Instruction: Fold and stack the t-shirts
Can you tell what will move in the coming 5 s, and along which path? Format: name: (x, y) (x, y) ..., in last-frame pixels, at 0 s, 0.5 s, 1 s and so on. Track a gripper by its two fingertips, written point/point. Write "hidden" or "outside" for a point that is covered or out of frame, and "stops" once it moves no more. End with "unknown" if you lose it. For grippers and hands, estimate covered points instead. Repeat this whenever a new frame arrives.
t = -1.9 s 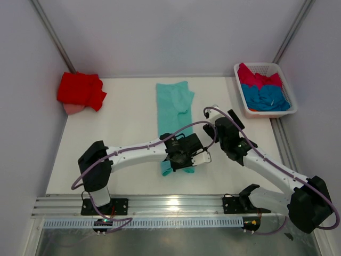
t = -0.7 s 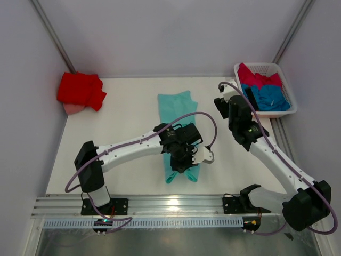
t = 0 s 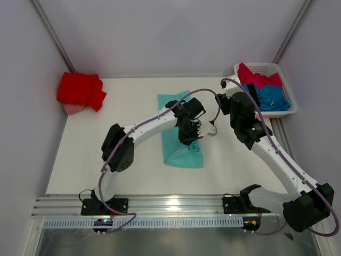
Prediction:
teal t-shirt: (180, 130) (179, 126) (179, 125) (179, 124) stops
robot's left gripper: (188, 145)/(188, 145) (182, 128)/(182, 128) (181, 127)/(181, 128) (177, 124)/(177, 124) (173, 116)/(179, 130) (169, 110)/(178, 124) (165, 89)/(178, 104) (173, 130)/(174, 145) (178, 143)/(176, 154) (176, 146)/(176, 155) (173, 136)/(178, 147)
robot's right gripper: (230, 100)/(251, 93) (229, 103)/(249, 96) (227, 105)/(248, 98) (227, 105)/(247, 98) (226, 106)/(246, 98) (222, 113)/(241, 104) (214, 124)/(231, 113) (212, 125)/(229, 116) (220, 117)/(238, 111) (221, 116)/(239, 110) (222, 111)/(241, 105)

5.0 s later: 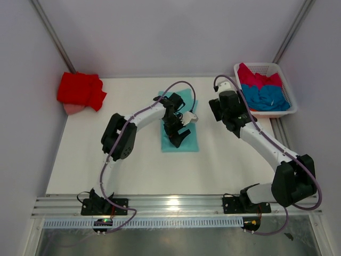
robot's left gripper: (173, 136)/(178, 147) (169, 127)/(178, 139) (169, 119)/(178, 132) (169, 123)/(178, 136) (166, 121)/(176, 133) (165, 118)/(175, 130) (164, 121)/(175, 132) (163, 123)/(174, 133) (163, 100)/(176, 112) (160, 129)/(169, 141) (161, 136)/(170, 148)
robot's right gripper: (222, 111)/(241, 105) (217, 114)/(235, 106) (210, 119)/(226, 109) (200, 125)/(213, 114) (197, 127)/(209, 115) (194, 128)/(205, 116) (193, 132)/(202, 120) (195, 135)/(203, 122) (196, 136)/(205, 123) (212, 122)/(228, 113) (217, 116)/(235, 109)

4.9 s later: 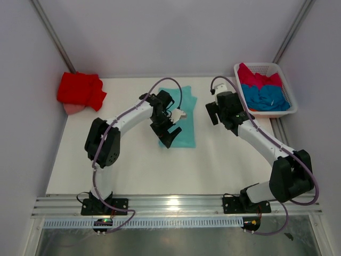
robot's left gripper: (161, 136)/(169, 147) (170, 135)/(177, 149) (174, 140)/(180, 153) (174, 143)/(182, 154) (175, 131)/(183, 144) (170, 139)/(178, 152) (172, 133)/(180, 146) (165, 137)/(174, 149) (165, 133)/(174, 146) (165, 132)/(174, 145) (162, 116)/(174, 130)
robot's right gripper: (217, 116)/(236, 109) (217, 118)/(234, 110) (216, 118)/(234, 111) (216, 118)/(234, 111) (216, 119)/(234, 111) (215, 119)/(233, 112) (216, 120)/(233, 112) (216, 120)/(233, 112) (216, 119)/(234, 112) (212, 121)/(229, 113) (204, 126)/(219, 116)

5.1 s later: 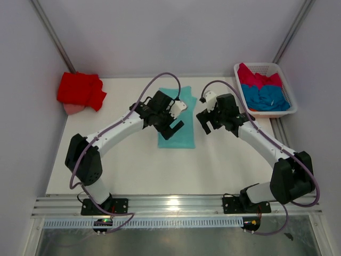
teal t-shirt: (177, 117) (177, 117) (177, 117) (177, 117) (177, 117) (177, 116) (180, 121) (183, 130) (184, 126) (185, 122) (187, 116)
robot's left gripper: (160, 122)/(172, 136) (159, 133)/(167, 149) (167, 141)/(170, 159) (170, 138)/(173, 155) (175, 142)/(176, 146) (177, 142)/(177, 142) (182, 139)/(182, 139) (185, 137)/(185, 138) (187, 126)/(187, 127) (179, 115)/(179, 115) (182, 108)/(182, 109)
robot's right gripper: (203, 127)/(218, 116) (216, 117)/(233, 109) (217, 116)/(235, 109) (217, 116)/(235, 109) (216, 117)/(234, 110) (216, 117)/(234, 110) (219, 115)/(237, 108) (228, 98)/(249, 93) (228, 101)/(248, 95) (227, 102)/(247, 97) (224, 108)/(243, 102)

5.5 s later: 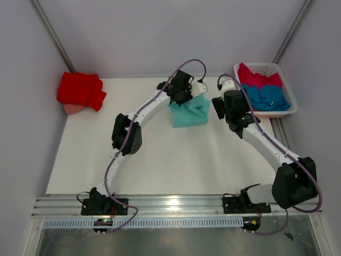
teal t-shirt: (190, 110) (192, 102) (190, 105) (190, 119) (192, 133) (192, 133) (192, 131) (192, 127) (191, 124) (190, 121) (194, 126)
robot's left gripper: (184, 100)/(184, 100) (186, 89)/(186, 89) (187, 100)/(187, 101) (187, 122)/(187, 123) (192, 128)/(192, 128) (185, 124)/(185, 125) (186, 119)/(186, 120) (187, 115)/(187, 115) (184, 111)/(185, 112) (183, 114)/(183, 114) (190, 121)/(190, 122)

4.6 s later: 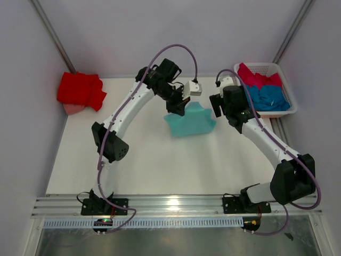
teal t-shirt: (190, 121) (196, 128) (196, 132) (196, 135) (193, 133) stops
robot's left gripper: (184, 115)/(184, 115) (193, 124)/(193, 125) (192, 131)/(192, 131) (193, 136)/(193, 136) (185, 127)/(185, 128) (186, 128)/(186, 129) (187, 129)/(187, 129) (185, 128)/(185, 129) (185, 128)/(185, 128) (185, 131)/(185, 131) (186, 134)/(186, 134)
robot's right gripper: (221, 108)/(239, 101) (220, 107)/(239, 101) (219, 105)/(238, 98) (219, 115)/(237, 106) (227, 120)/(247, 109) (207, 141)/(217, 125) (201, 144)/(207, 128) (199, 139)/(203, 124) (201, 128)/(209, 112) (198, 127)/(205, 112) (202, 136)/(206, 122)

